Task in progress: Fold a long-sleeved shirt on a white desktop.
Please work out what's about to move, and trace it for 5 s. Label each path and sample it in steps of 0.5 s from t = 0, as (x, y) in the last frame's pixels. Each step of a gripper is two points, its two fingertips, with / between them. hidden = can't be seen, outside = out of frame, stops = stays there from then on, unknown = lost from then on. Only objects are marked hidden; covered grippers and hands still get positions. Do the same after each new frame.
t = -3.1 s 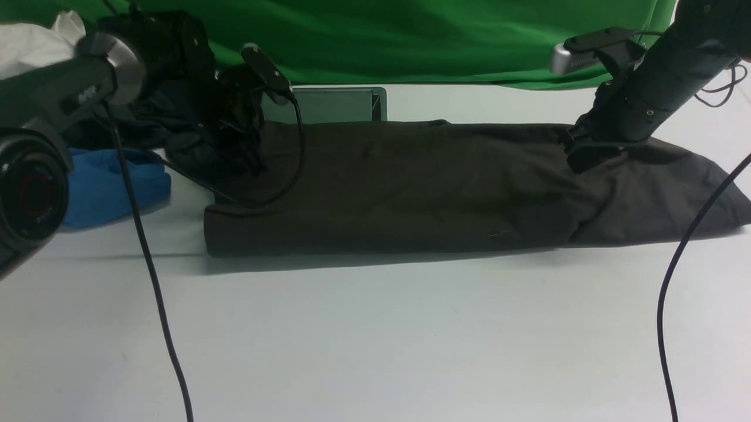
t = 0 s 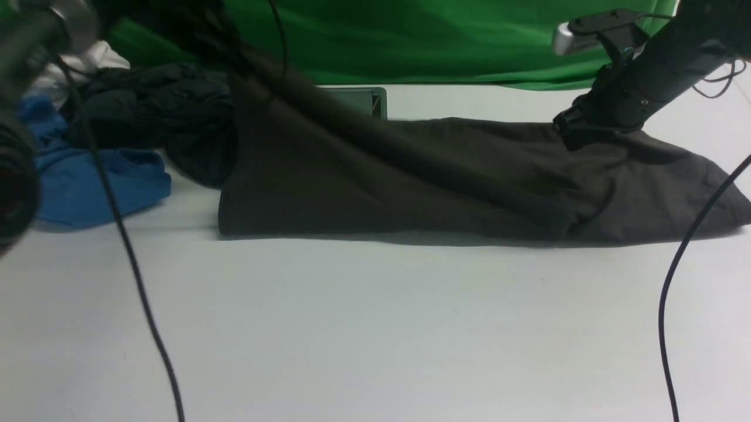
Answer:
dark grey long-sleeved shirt: (465, 177) (473, 183) (473, 183) (473, 183) (471, 184) (462, 190) (462, 190) (490, 192) (517, 195) (537, 189) (471, 177)
robot's left gripper: (231, 54)/(232, 55) (221, 109)/(234, 121) (203, 29)/(227, 44) (274, 178)/(275, 178) (260, 215)/(261, 215) (232, 191)/(234, 191) (299, 181)/(301, 183) (293, 221)/(294, 222) (269, 209)/(271, 211) (229, 194)/(231, 196) (203, 173)/(205, 174)
robot's right gripper: (567, 143)/(583, 139) (649, 146)/(693, 147) (599, 155)/(638, 149) (517, 152)/(530, 148) (559, 153)/(571, 150) (622, 97)/(639, 94) (692, 187)/(750, 192) (667, 190)/(701, 195) (738, 183)/(747, 183) (744, 81)/outside (483, 12)/(491, 14)

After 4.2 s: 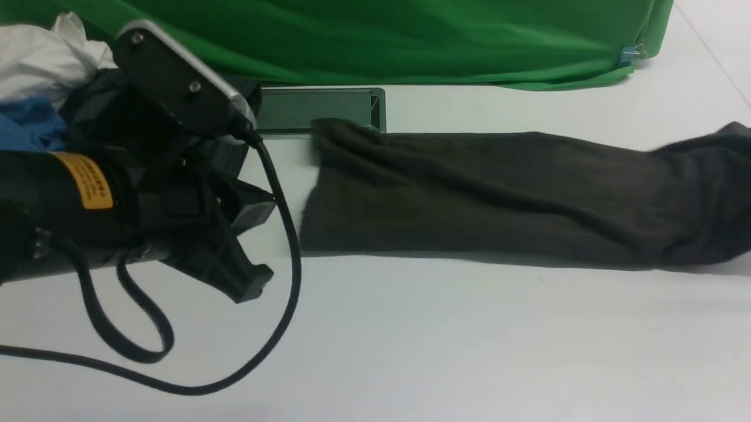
dark grey long-sleeved shirt: (528, 196) (508, 182) (450, 176) (432, 189) (427, 192) stops
robot's left gripper: (259, 204)/(261, 206) (218, 187)/(219, 189) (202, 172)/(204, 174) (201, 173)/(204, 175) (247, 165)/(249, 166) (256, 162)/(258, 163) (167, 172)/(170, 173) (38, 278)/(40, 280) (92, 319)/(94, 320) stops
robot's right gripper: outside (642, 32)/(651, 34) (404, 37)/(411, 39) (330, 103)/(351, 106) (488, 52)/(498, 49) (521, 158)/(523, 158) (535, 126)/(537, 126) (688, 178)/(692, 178) outside outside outside

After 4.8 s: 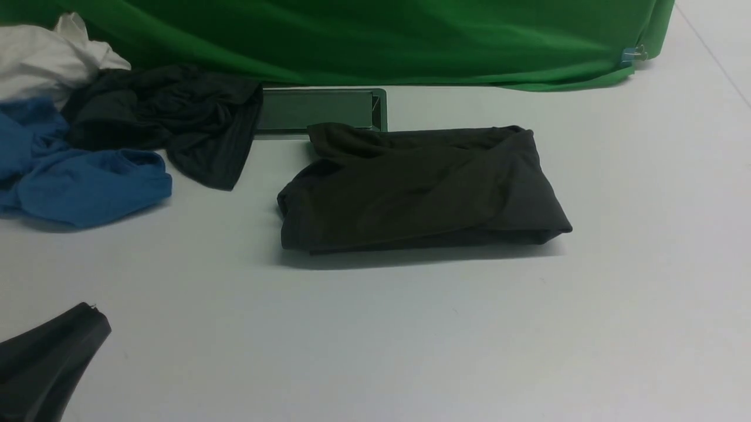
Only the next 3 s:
robot's left gripper: (94, 321)/(96, 322) (93, 321)/(96, 322) (93, 321)/(96, 322) (71, 308)/(74, 309) (39, 360)/(42, 360) stops

